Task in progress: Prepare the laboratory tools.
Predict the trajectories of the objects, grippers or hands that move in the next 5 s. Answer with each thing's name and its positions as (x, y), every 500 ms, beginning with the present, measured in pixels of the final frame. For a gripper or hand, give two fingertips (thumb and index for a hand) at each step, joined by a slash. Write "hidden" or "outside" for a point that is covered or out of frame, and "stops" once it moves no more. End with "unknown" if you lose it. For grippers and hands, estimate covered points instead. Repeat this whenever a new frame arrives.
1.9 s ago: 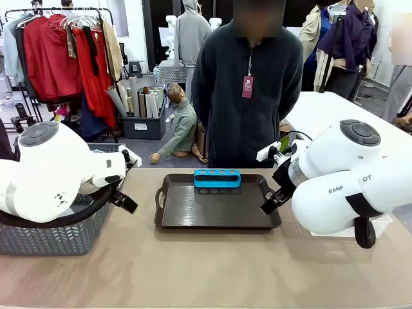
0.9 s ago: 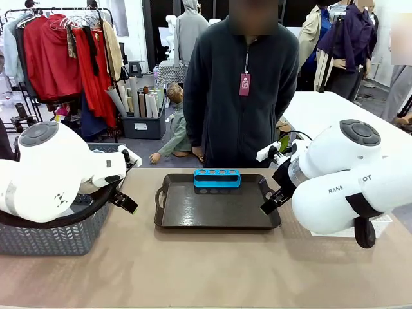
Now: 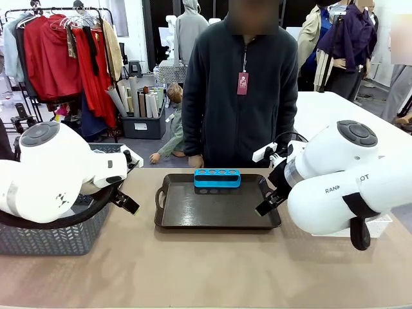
hand on the right: outside outside (267, 174)/(270, 182) (260, 174)/(263, 182) (256, 175)/(260, 183) (256, 175)/(259, 183) (256, 175)/(259, 183) (256, 175)/(259, 183) (259, 175)/(262, 182) (263, 174)/(266, 182) (275, 160)/(278, 166)
hand on the left: (202, 167)/(199, 175) (203, 167)/(200, 175) (197, 170)/(193, 178) (190, 172)/(186, 180) (185, 173)/(182, 180) (185, 173)/(182, 180) (184, 172)/(181, 180) (184, 172)/(181, 180) (185, 172)/(182, 180) (186, 172)/(183, 180) (190, 172)/(187, 180)
robot's left gripper: (136, 212)/(116, 199) (144, 206)/(126, 189) (142, 192)/(127, 173) (144, 196)/(128, 177) (144, 196)/(128, 177) (150, 201)/(137, 184) (146, 168)/(133, 153) (135, 141)/(121, 127) (132, 133)/(118, 119) stops
robot's right gripper: (278, 198)/(258, 213) (271, 193)/(251, 206) (284, 179)/(265, 191) (286, 178)/(267, 190) (286, 178)/(267, 190) (279, 176)/(261, 187) (290, 151)/(275, 161) (317, 129)/(303, 137) (325, 119)/(311, 126) (325, 120)/(311, 127) (319, 119)/(306, 126)

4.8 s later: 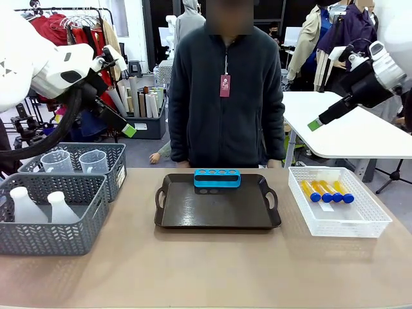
yellow test tube with blue cap: (310, 191) (310, 191) (310, 191) (310, 191) (310, 191) (297, 171) (276, 138) (253, 100) (234, 67) (229, 53) (228, 36)
hand on the right: (269, 171)/(274, 179) (285, 143)/(286, 147) (299, 147)/(301, 153) (306, 175)/(316, 179) (307, 191)/(320, 195) (293, 171)/(304, 173) (272, 132)/(281, 130) (250, 89)/(255, 89) (231, 55)/(237, 57) (226, 40)/(232, 40) (229, 19)/(227, 25)
robot's left gripper: (132, 133)/(118, 119) (139, 121)/(124, 110) (141, 102)/(125, 92) (139, 97)/(123, 87) (140, 97)/(124, 87) (140, 97)/(124, 87) (139, 99)/(123, 88) (101, 132)/(82, 122) (98, 137)/(78, 129) (96, 135)/(76, 127) (97, 142)/(74, 137)
robot's right gripper: (324, 120)/(310, 127) (313, 109)/(300, 117) (315, 92)/(304, 99) (322, 84)/(311, 90) stops

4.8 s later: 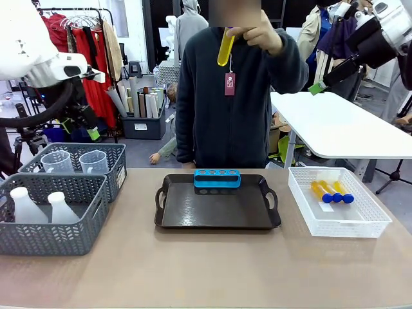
yellow test tube with blue cap: (227, 44) (230, 25) (231, 17) (233, 37) (235, 106) (234, 159) (233, 170) stops
clear plastic measuring cup: (95, 165) (95, 165) (95, 165) (95, 165) (95, 165) (97, 165) (96, 162) (92, 147) (87, 118) (88, 99) (90, 96)
hand on the right: (230, 28)/(228, 33) (228, 5)/(226, 12) outside (231, 42)/(233, 48) (232, 90)/(233, 96) (232, 147)/(233, 152) (246, 148)/(250, 155) (264, 143)/(268, 151) (289, 154)/(293, 156) (314, 187)/(325, 191) (315, 190)/(328, 193)
hand on the left: (194, 174)/(191, 182) (194, 174)/(191, 182) (194, 174)/(191, 182) (194, 173)/(191, 181) (195, 171)/(192, 179) (198, 169)/(195, 177) (203, 170)/(200, 178) (205, 172)/(202, 179) (204, 172)/(201, 180) (199, 169)/(196, 177) (196, 169)/(193, 177)
robot's left gripper: (95, 138)/(73, 131) (102, 149)/(78, 145) (102, 161)/(77, 160) (102, 169)/(78, 168) (103, 171)/(80, 170) (99, 172)/(86, 172) (93, 171)/(90, 171) (85, 155)/(81, 155) (77, 122)/(73, 121) (75, 103)/(71, 102) (76, 101)/(73, 100)

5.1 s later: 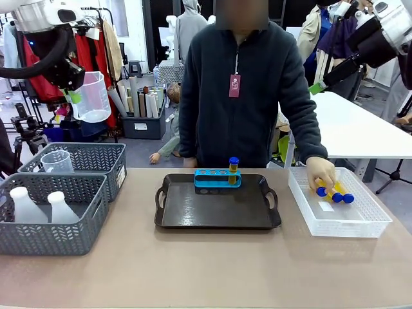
yellow test tube with blue cap: (319, 187) (318, 168) (286, 113) (255, 58) (236, 21) (235, 23) (228, 73) (224, 117) (223, 154) (223, 170) (223, 171)
clear plastic measuring cup: (90, 97) (95, 98) (134, 119) (173, 139) (196, 151) (199, 153) (211, 160) (218, 164) (216, 161) (219, 167) (227, 178)
hand on the right: (314, 189)/(327, 192) (313, 166)/(326, 165) (282, 104)/(289, 106) (251, 42)/(252, 47) (232, 5)/(230, 12) outside outside (221, 99)/(223, 105) (221, 139)/(223, 144) (236, 146)/(240, 151) (260, 141)/(267, 145)
robot's left gripper: (77, 101)/(73, 100) (81, 102)/(77, 101) (133, 122)/(130, 121) (167, 145)/(165, 143) (183, 153)/(181, 151) (183, 154)/(180, 151) (200, 161)/(198, 159) (204, 163)/(202, 161) (201, 159)/(199, 157) (203, 164)/(200, 162) (220, 181)/(218, 178)

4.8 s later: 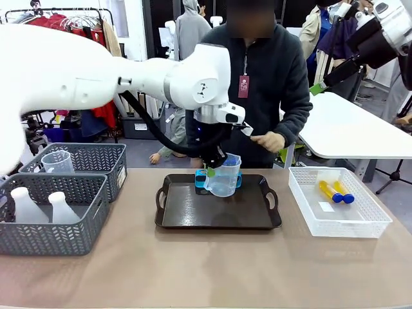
yellow test tube with blue cap: (331, 191) (331, 191) (331, 191) (331, 191) (330, 192) (329, 191) (330, 182) (310, 142) (269, 92) hidden hidden
clear plastic measuring cup: (223, 175) (233, 182) (243, 189) (247, 192) stops
hand on the right: (251, 138)/(258, 143) (274, 145)/(280, 148) (296, 152)/(302, 153) (314, 173)/(323, 174) (325, 192)/(338, 195) (328, 193)/(343, 196) (328, 178)/(343, 180) (309, 134)/(320, 134) (272, 79)/(276, 80) outside outside
hand on the left: (202, 170)/(199, 178) (200, 170)/(197, 178) (198, 170)/(195, 178) (196, 170)/(193, 178) (195, 170)/(192, 178) (194, 170)/(191, 178) (194, 170)/(191, 178) (194, 170)/(191, 178) (194, 171)/(191, 179) (192, 172)/(189, 180) (191, 173)/(188, 180)
robot's left gripper: (212, 176)/(210, 174) (227, 187)/(225, 185) (236, 193)/(233, 191) (236, 194)/(233, 191) (237, 196)/(229, 188) (242, 191)/(228, 178) (242, 192)/(228, 178) (242, 192)/(227, 178) (224, 173)/(210, 159) (192, 157)/(174, 144) (159, 148)/(135, 139)

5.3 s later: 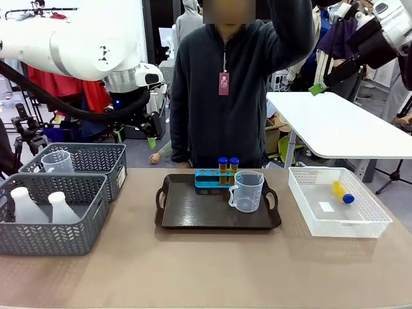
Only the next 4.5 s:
yellow test tube with blue cap: hidden hidden hidden (227, 32) (218, 97) (211, 152) (212, 171) stops
hand on the right: outside outside outside outside (216, 80)/(220, 86) (207, 141)/(212, 146) (210, 160)/(215, 165) (232, 138)/(238, 143) (258, 148)/(264, 152) (268, 149)/(274, 153)
hand on the left: (190, 173)/(187, 181) (191, 173)/(188, 181) (192, 173)/(189, 181) (192, 172)/(189, 180) (192, 171)/(189, 179) (192, 171)/(189, 178) (193, 169)/(190, 177) (198, 169)/(195, 177) (204, 170)/(200, 178) (204, 170)/(201, 178)
robot's left gripper: (151, 147)/(125, 140) (153, 148)/(126, 142) (129, 139)/(99, 132) (99, 159)/(66, 158) (85, 176)/(52, 178) (78, 190)/(45, 192) (75, 200)/(42, 202) (71, 203)/(47, 205) (67, 205)/(52, 206) (68, 200)/(54, 201)

